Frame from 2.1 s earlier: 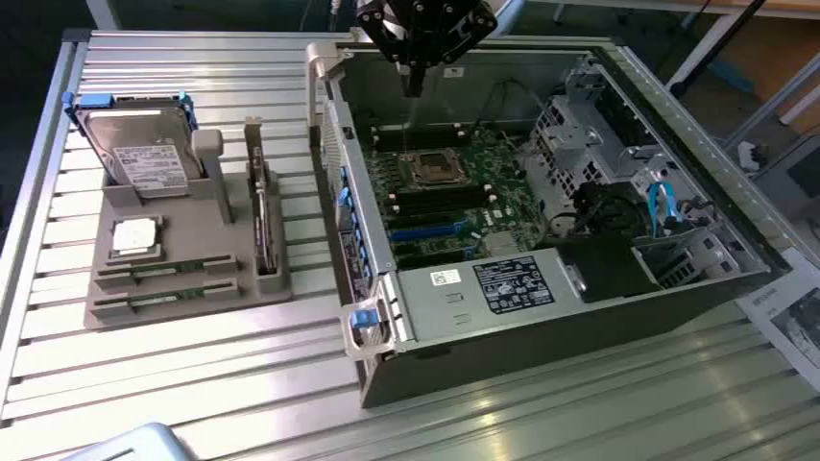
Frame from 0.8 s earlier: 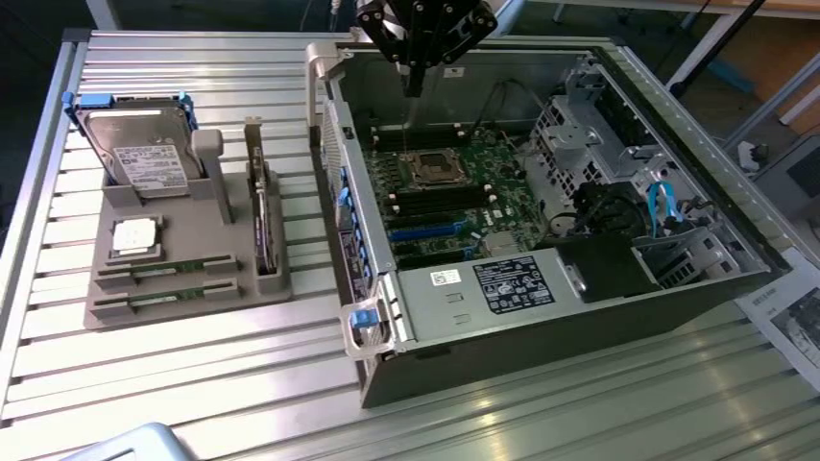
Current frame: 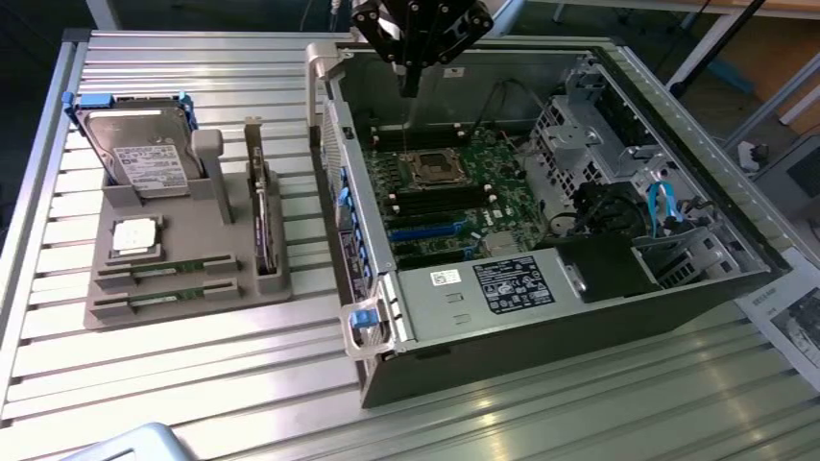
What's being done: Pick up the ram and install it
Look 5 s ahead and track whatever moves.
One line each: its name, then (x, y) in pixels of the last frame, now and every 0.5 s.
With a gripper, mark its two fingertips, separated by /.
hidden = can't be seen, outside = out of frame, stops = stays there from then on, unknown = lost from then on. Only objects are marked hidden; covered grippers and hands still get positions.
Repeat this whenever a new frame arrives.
gripper: (378, 137)/(378, 137) (373, 136)/(373, 136) (367, 136)/(367, 136) (359, 135)/(359, 135) (352, 135)/(352, 135) (344, 135)/(343, 135) (335, 134)/(335, 134) (325, 134)/(325, 134) (311, 133)/(311, 133) (301, 132)/(301, 132) (285, 131)/(285, 131)

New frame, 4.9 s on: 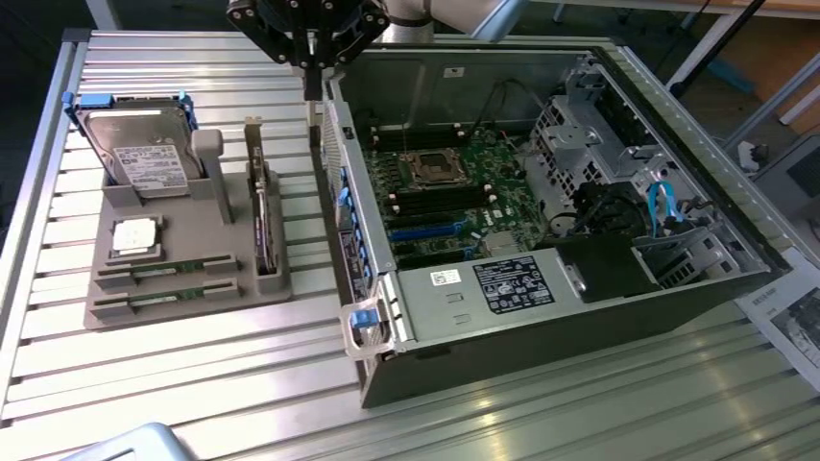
gripper: (288, 131)/(287, 131) (274, 131)/(274, 131) (261, 130)/(261, 130) (246, 129)/(246, 129) (231, 128)/(231, 128) (212, 127)/(212, 127) (196, 126)/(196, 126) (181, 125)/(181, 125) (168, 124)/(168, 124) (156, 123)/(156, 123) (143, 122)/(143, 122)

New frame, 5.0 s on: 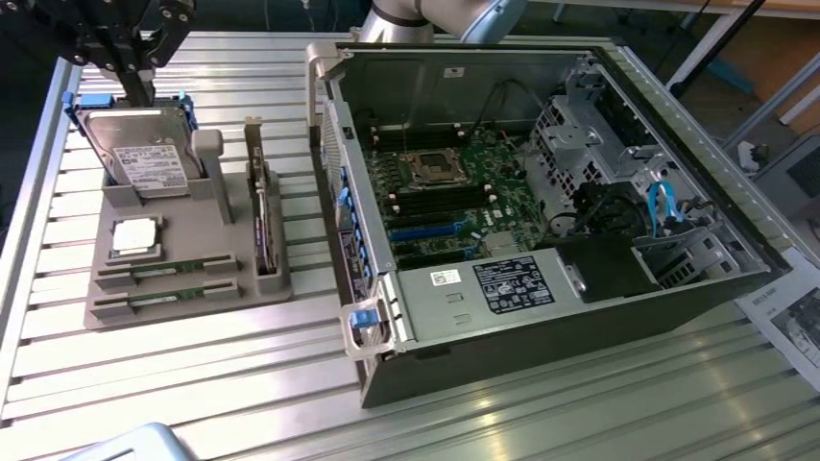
gripper: (143, 122)/(143, 122) (139, 122)/(139, 122) (138, 123)/(138, 123) (134, 128)/(134, 128) (130, 133)/(130, 133) (124, 140)/(124, 140) (119, 147)/(118, 147) (118, 147)/(118, 147) (118, 149)/(118, 149) (118, 154)/(118, 154) (118, 161)/(118, 161)

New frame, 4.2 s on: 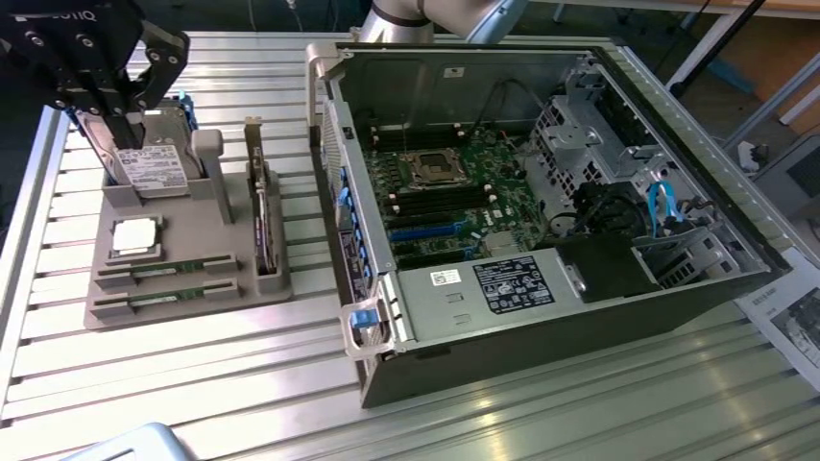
gripper: (118, 151)/(118, 151) (118, 157)/(118, 157) (118, 164)/(118, 164) (118, 169)/(118, 169) stops

